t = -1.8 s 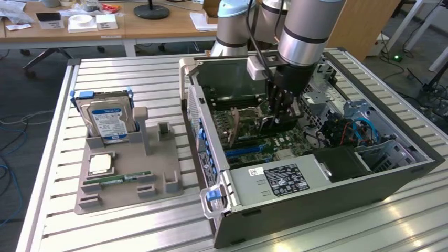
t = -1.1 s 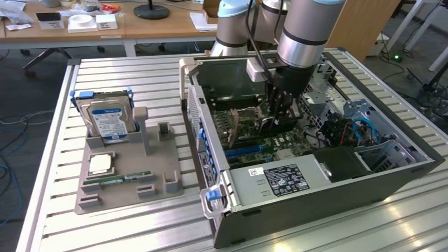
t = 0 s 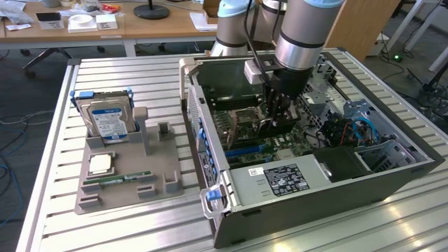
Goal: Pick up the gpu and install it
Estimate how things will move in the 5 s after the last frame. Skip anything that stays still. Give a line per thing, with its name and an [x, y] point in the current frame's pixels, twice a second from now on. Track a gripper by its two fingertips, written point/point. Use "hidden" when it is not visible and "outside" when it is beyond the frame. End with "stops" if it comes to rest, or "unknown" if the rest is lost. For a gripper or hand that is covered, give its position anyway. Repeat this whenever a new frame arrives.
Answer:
black graphics card: [263, 128] [261, 129] [260, 129] [258, 130] [258, 130] [257, 131] [256, 132] stops
gripper: [269, 124]/[272, 129] [267, 124]/[270, 130] [265, 125]/[268, 130] [264, 126]/[267, 131] [264, 127]/[267, 132] [264, 127]/[266, 133] [263, 128]/[265, 134] stops

